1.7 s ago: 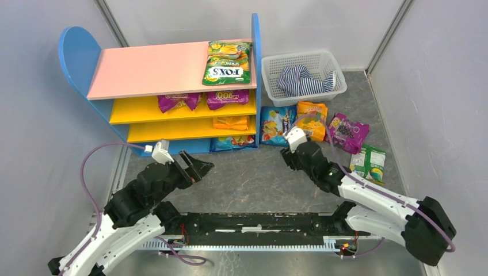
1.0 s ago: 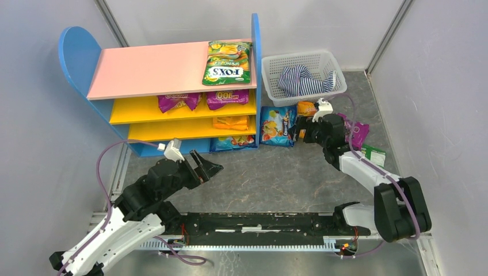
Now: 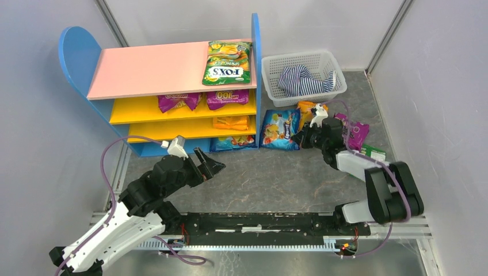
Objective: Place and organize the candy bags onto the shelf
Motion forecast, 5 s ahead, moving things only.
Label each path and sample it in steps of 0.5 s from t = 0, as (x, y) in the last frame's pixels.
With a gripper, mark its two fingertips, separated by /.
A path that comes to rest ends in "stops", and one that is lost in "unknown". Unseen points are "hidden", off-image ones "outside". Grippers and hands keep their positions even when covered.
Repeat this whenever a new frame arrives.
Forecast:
blue candy bag: (280, 130) (272, 148) (265, 165) (257, 184) (256, 183) (256, 182) (255, 180) (250, 180) (242, 181) (230, 182) (218, 184)
robot's left gripper: (209, 173)/(223, 165) (208, 169)/(222, 162) (204, 167)/(217, 160) (216, 176)/(230, 169) (226, 190)/(241, 185) (236, 210)/(250, 208) (242, 197)/(242, 197) (240, 192)/(240, 192) (238, 190)/(238, 190) (235, 183)/(236, 183) (199, 160)/(216, 156)
robot's right gripper: (292, 137)/(292, 137) (301, 151)/(301, 151) (274, 177)/(274, 177) (248, 210)/(253, 202) (260, 196)/(272, 177) (263, 198)/(272, 177) (259, 202)/(267, 180) (252, 195)/(256, 173) (245, 198)/(245, 176) (242, 189)/(243, 176) (230, 187)/(231, 180)

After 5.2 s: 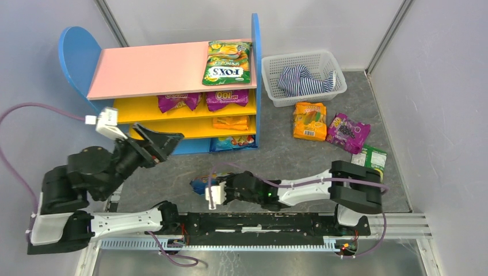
blue candy bag: (212, 185) (181, 171) (181, 159) (187, 146) stops
robot's left gripper: (168, 140)/(183, 135) (155, 136)/(173, 131) (160, 142)/(180, 138) (163, 144)/(182, 140) (167, 147)/(186, 142) (168, 147)/(187, 143) stops
robot's right gripper: (217, 184)/(217, 177) (185, 169)/(185, 163) (175, 151)/(174, 146) (179, 140)/(179, 135) (184, 155)/(180, 138) (178, 158)/(176, 143) (176, 160)/(174, 148) (174, 149)/(174, 141) (174, 141)/(175, 136) (178, 154)/(178, 143) (206, 175)/(207, 160)

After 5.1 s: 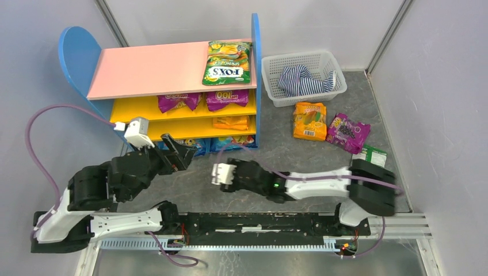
orange candy bag: (310, 121) (310, 122) (310, 122) (307, 125) (289, 146) (271, 166) (263, 175) (263, 174) (259, 175) (250, 179) (245, 182)
robot's left gripper: (175, 151)/(196, 148) (190, 161)/(211, 159) (198, 161)/(219, 162) (194, 159)/(213, 161) (192, 158)/(212, 160) (199, 164)/(215, 164) (235, 180)/(253, 181) (245, 185)/(257, 185) (252, 185)/(252, 185) (246, 185)/(246, 185) (241, 187)/(241, 187)
robot's right gripper: (226, 178)/(230, 163) (282, 160)/(298, 150) (306, 119)/(327, 119) (308, 127)/(322, 128) (299, 149)/(306, 147) (276, 180)/(282, 176) (272, 188)/(284, 175) (273, 188)/(287, 173) (268, 195)/(278, 174) (255, 198)/(259, 176) (247, 201)/(249, 178)

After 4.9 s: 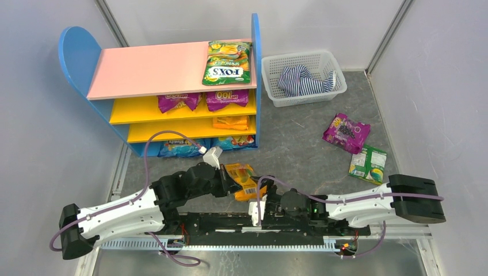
orange candy bag: (245, 181) (242, 183) (236, 183) (222, 188) (201, 168) (182, 146) (178, 141) (187, 133) (190, 127) stops
robot's left gripper: (241, 187)/(241, 187) (240, 186)/(240, 186) (235, 186)/(235, 186) (220, 176)/(230, 174) (164, 161)/(174, 155) (148, 168)/(155, 162) (151, 169)/(160, 163) (151, 169)/(159, 162) (152, 169)/(160, 162) stops
robot's right gripper: (247, 200)/(250, 178) (244, 200)/(246, 178) (236, 195)/(238, 179) (230, 193)/(232, 182) (207, 179)/(208, 169) (188, 147)/(188, 138) (179, 143)/(178, 135) (190, 135)/(190, 126) (193, 126)/(192, 117) (192, 141)/(188, 121) (191, 136)/(190, 125)

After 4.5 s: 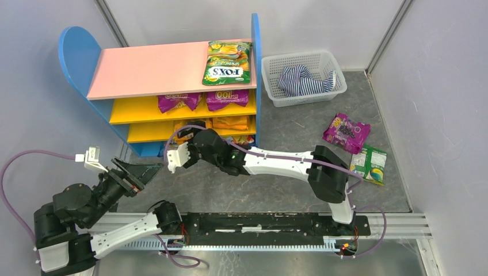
purple candy bag: (348, 133) (348, 133) (348, 133) (348, 133) (348, 133) (348, 133) (308, 154) (266, 176) (252, 182) (251, 180) (248, 177)
robot's left gripper: (154, 170)/(162, 163) (155, 170)/(164, 163) (158, 169)/(167, 162) (165, 168)/(175, 162) (188, 171)/(206, 167) (188, 171)/(206, 168) (190, 170)/(208, 167) (196, 172)/(214, 170) (224, 193)/(238, 191) (237, 200)/(242, 198) (244, 191)/(244, 191)
robot's right gripper: (192, 141)/(188, 122) (191, 135)/(190, 125) (191, 133)/(191, 119) (230, 163)/(238, 138) (302, 147)/(323, 139) (322, 120)/(342, 121) (326, 133)/(331, 133) (277, 172)/(278, 171) (258, 196)/(259, 191) (256, 208)/(260, 185) (253, 199)/(258, 177)

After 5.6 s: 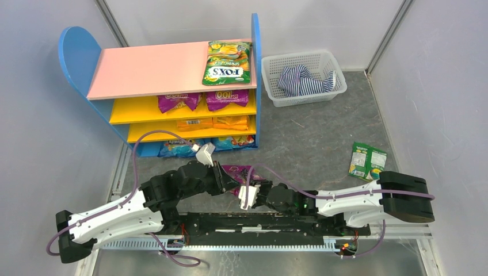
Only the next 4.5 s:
purple candy bag: (242, 179) (243, 174) (242, 167) (234, 167) (227, 164) (199, 156) (142, 143) (123, 136) (142, 130) (150, 127)
robot's left gripper: (237, 184)/(239, 183) (224, 176)/(238, 173) (219, 161)/(227, 169) (233, 167)/(234, 181) (231, 163)/(232, 172) (206, 158)/(207, 157) (149, 144)/(149, 141) (129, 138)/(128, 134) (149, 133)/(148, 129) (153, 129)/(153, 125)
robot's right gripper: (245, 185)/(247, 179) (256, 180)/(256, 179) (252, 167)/(252, 166) (242, 168)/(242, 167) (242, 159)/(242, 158) (249, 148)/(258, 134) (258, 141)/(273, 125) (260, 144)/(275, 127) (267, 144)/(283, 127) (267, 145)/(283, 128)

